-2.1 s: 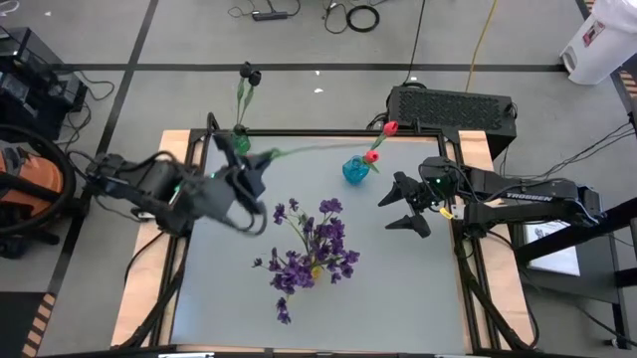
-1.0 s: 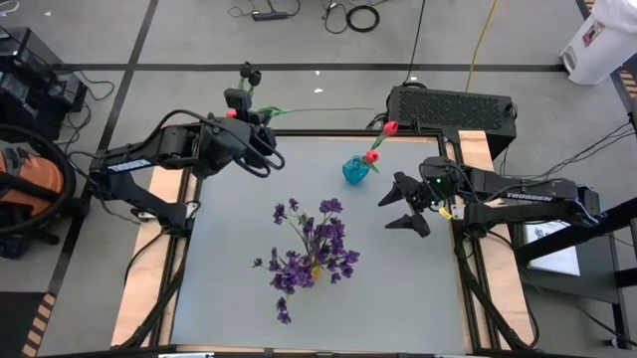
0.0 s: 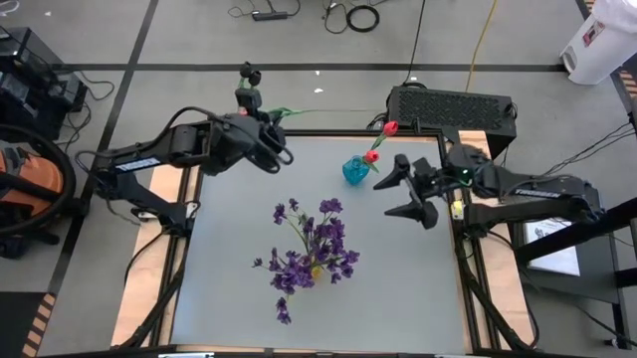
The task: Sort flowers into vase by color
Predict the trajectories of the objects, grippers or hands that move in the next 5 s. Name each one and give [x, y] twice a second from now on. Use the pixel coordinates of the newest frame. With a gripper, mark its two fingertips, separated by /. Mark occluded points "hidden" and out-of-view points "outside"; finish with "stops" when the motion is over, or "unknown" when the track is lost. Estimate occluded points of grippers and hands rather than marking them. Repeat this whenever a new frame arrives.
red tulip with green stem: [300, 111] [303, 99] [307, 87] [315, 84] [323, 88] [324, 89] [324, 91] [326, 88] [334, 87] [345, 91] [349, 92]
robot's left gripper: [280, 113]/[280, 113] [278, 95]/[278, 96] [293, 83]/[293, 84] [299, 80]/[299, 81] [314, 86]/[314, 87] [314, 86]/[314, 87] [312, 86]/[312, 86] [311, 84]/[311, 91] [282, 59]/[285, 69] [249, 68]/[258, 80] [295, 114]/[297, 129]
robot's right gripper: [384, 212]/[374, 190] [397, 153]/[404, 123] [372, 133]/[380, 107] [355, 111]/[366, 87] [353, 110]/[363, 87] [356, 104]/[360, 94] [361, 98]/[361, 97] [365, 95]/[365, 95] [380, 83]/[380, 83] [412, 83]/[412, 83] [369, 107]/[369, 107]

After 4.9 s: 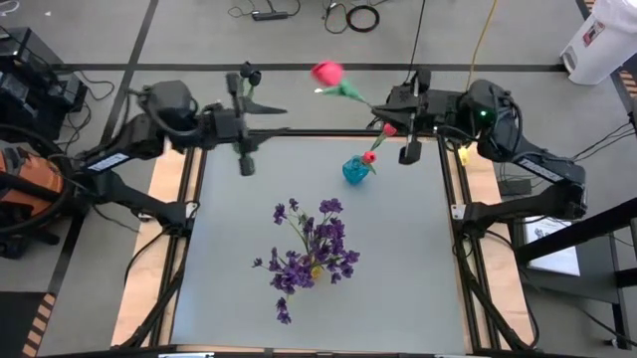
red tulip with green stem: [348, 92] [349, 93] [332, 109] [326, 97] [323, 101] [320, 104] [319, 90] [325, 84] [343, 92] [351, 103] [359, 115]
robot's left gripper: [285, 111]/[288, 127] [313, 107]/[315, 124] [326, 94]/[327, 109] [330, 103]/[329, 118] [329, 101]/[329, 117] [329, 102]/[329, 114] [330, 104]/[330, 105] [324, 78]/[324, 78] [346, 95]/[347, 96] [352, 100]/[352, 101] [362, 116]/[362, 117]
robot's right gripper: [373, 109]/[373, 109] [366, 106]/[366, 106] [350, 118]/[350, 118] [347, 113]/[347, 113] [346, 115]/[346, 115] [345, 119]/[345, 119] [352, 121]/[352, 117] [405, 128]/[408, 117] [427, 155]/[428, 144] [420, 173]/[422, 163] [406, 181]/[407, 172]

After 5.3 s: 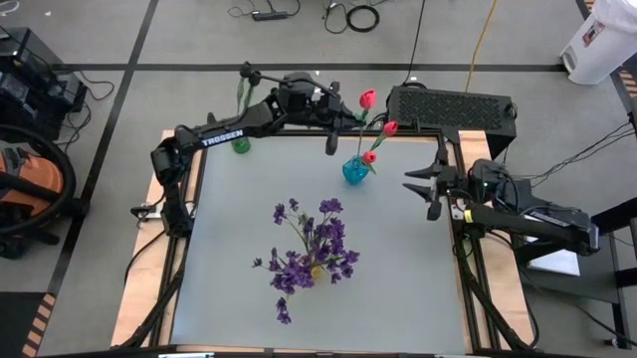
red tulip with green stem: [363, 121] [365, 127] [366, 132] [366, 135] [365, 136] [363, 137] [359, 135] stops
robot's left gripper: [364, 122]/[364, 123] [365, 127]/[365, 128] [367, 130]/[367, 131] [368, 137]/[367, 138] [366, 140]/[366, 141] [364, 139]/[364, 140] [357, 132]/[359, 144] [332, 134]/[334, 145] [297, 136]/[299, 149] [241, 147]/[243, 161] [230, 166]/[232, 179]

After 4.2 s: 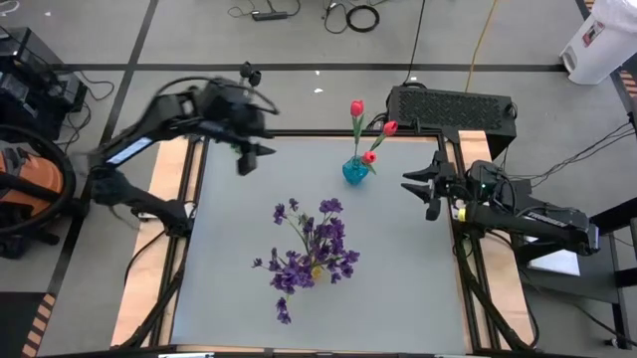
robot's left gripper: [274, 138]/[276, 152] [231, 156]/[233, 169] [236, 172]/[238, 185] [242, 179]/[244, 191] [247, 184]/[249, 196] stops
robot's right gripper: [401, 184]/[402, 176] [401, 184]/[402, 177] [400, 184]/[401, 176] [393, 190]/[394, 182] [391, 195]/[393, 188] stops

